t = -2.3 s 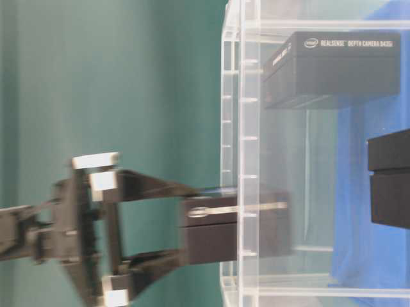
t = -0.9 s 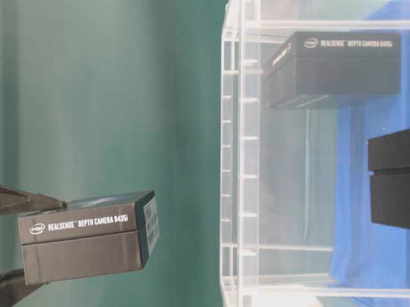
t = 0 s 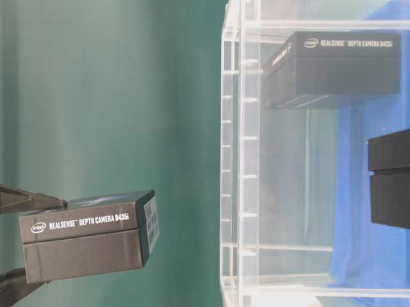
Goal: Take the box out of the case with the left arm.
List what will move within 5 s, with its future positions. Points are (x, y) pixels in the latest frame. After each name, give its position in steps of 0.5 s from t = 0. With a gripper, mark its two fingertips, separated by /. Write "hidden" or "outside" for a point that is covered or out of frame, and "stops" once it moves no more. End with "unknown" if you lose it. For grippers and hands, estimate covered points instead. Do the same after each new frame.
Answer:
black RealSense camera box: (90, 236) (92, 237) (86, 247) (94, 279) (126, 304) (264, 305) (387, 298) (400, 295) (399, 292) stops
black two-finger gripper: (67, 204)/(63, 271) (68, 205)/(65, 272) (62, 208)/(58, 285) outside outside (192, 306)/(188, 306) (382, 299)/(378, 306) (409, 295)/(409, 306) (409, 293)/(409, 306) (341, 297)/(339, 306) (197, 306)/(190, 306)

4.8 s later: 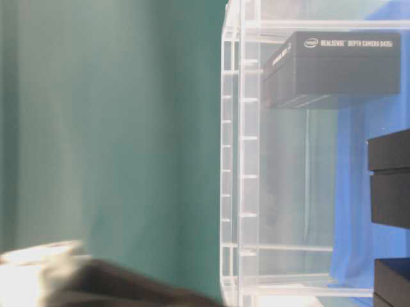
black two-finger gripper: (234, 306)/(227, 306) (138, 306)/(132, 306) outside outside outside outside outside outside outside (163, 284)/(171, 295) (161, 181)/(175, 229)

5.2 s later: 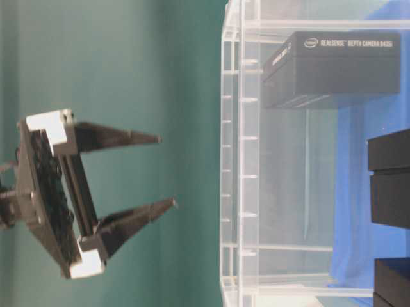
black two-finger gripper: (161, 139)/(176, 202) (179, 77)/(195, 139) (190, 61)/(205, 124) (201, 46)/(215, 110) (210, 33)/(224, 98) (210, 34)/(224, 99) (210, 35)/(224, 100) (220, 39)/(232, 103) (246, 47)/(255, 112) (266, 52)/(274, 116) (279, 50)/(287, 112)

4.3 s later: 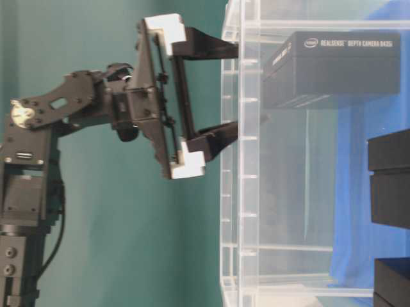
black RealSense camera box: (332, 70) (332, 70) (332, 71) (332, 69) (331, 62) (328, 57) (311, 59) (208, 54) (121, 56) (116, 59) (113, 57)
black two-finger gripper: (261, 52)/(268, 117) (274, 50)/(282, 114) (287, 48)/(296, 110) (295, 45)/(305, 105) (297, 39)/(307, 97) (294, 36)/(305, 92) (275, 42)/(286, 96) (181, 38)/(194, 96) (105, 41)/(121, 98) (101, 43)/(117, 101) (98, 41)/(115, 99)

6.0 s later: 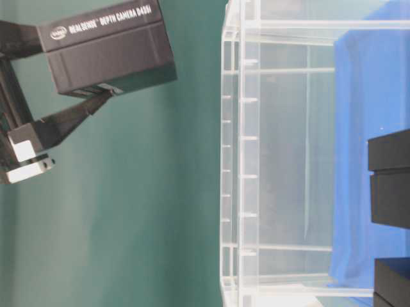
black RealSense camera box: (110, 49) (87, 19) (86, 6) (192, 17) (307, 28) (390, 36) (396, 38) stops
black two-finger gripper: (94, 31)/(113, 92) (71, 0)/(92, 65) (35, 0)/(62, 45) (141, 0)/(168, 69) (292, 0)/(308, 77) (406, 0)/(409, 81) (409, 0)/(409, 82) (409, 0)/(409, 80) (385, 0)/(389, 79) (205, 0)/(235, 75) (116, 14)/(141, 106)

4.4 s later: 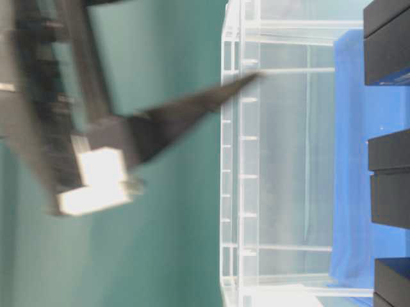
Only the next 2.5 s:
black two-finger gripper: (234, 0)/(264, 75) (116, 10)/(141, 99) (107, 78)/(127, 175) (69, 265)/(86, 306) outside outside

